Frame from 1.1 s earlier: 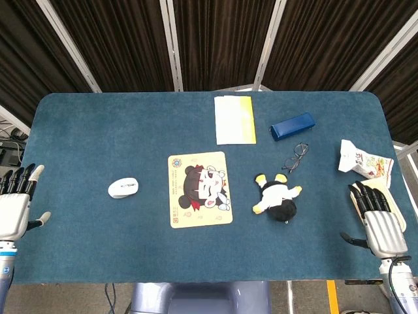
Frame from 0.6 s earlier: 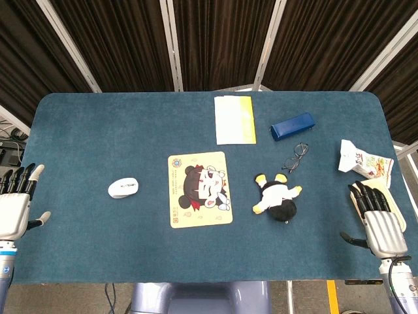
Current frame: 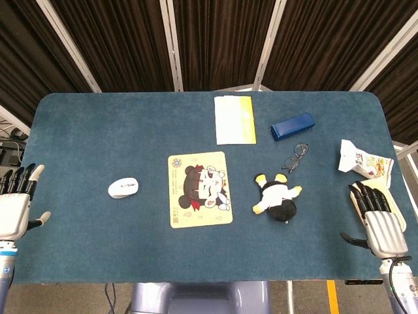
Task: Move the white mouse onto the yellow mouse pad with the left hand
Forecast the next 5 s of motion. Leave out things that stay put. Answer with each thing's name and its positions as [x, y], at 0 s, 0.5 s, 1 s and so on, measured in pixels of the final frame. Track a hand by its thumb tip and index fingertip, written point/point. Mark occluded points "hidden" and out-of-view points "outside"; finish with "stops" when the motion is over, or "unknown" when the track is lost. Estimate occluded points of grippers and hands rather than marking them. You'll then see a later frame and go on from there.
white computer mouse: [123, 188] [123, 188] [123, 188] [123, 188] [123, 188] [123, 188] [124, 189] [125, 193] [131, 199] [138, 203] [139, 203]
left hand: [49, 213]/[43, 166] [56, 210]/[52, 163] [69, 196]/[72, 150] [84, 183]/[93, 144] [98, 184]/[109, 156] [104, 195]/[113, 171] [107, 204]/[117, 179] [107, 210]/[117, 186] [110, 218]/[121, 195] [114, 224]/[127, 203] [113, 222]/[130, 196]

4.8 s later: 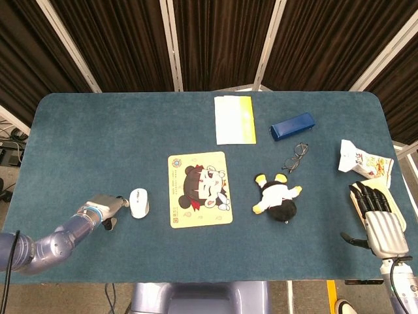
white computer mouse: [139, 203] [139, 203] [139, 203] [139, 203] [139, 203] [140, 203] [153, 197] [177, 189] [195, 188] [199, 188] [199, 188]
left hand: [114, 224]/[129, 204] [112, 218]/[133, 184] [125, 194]/[148, 173] [134, 205]/[152, 189] [137, 206]/[154, 195] [137, 206]/[156, 196] [150, 200]/[170, 191] [174, 193]/[194, 186] [192, 192]/[213, 186] [196, 194]/[223, 183] [194, 194]/[224, 179]

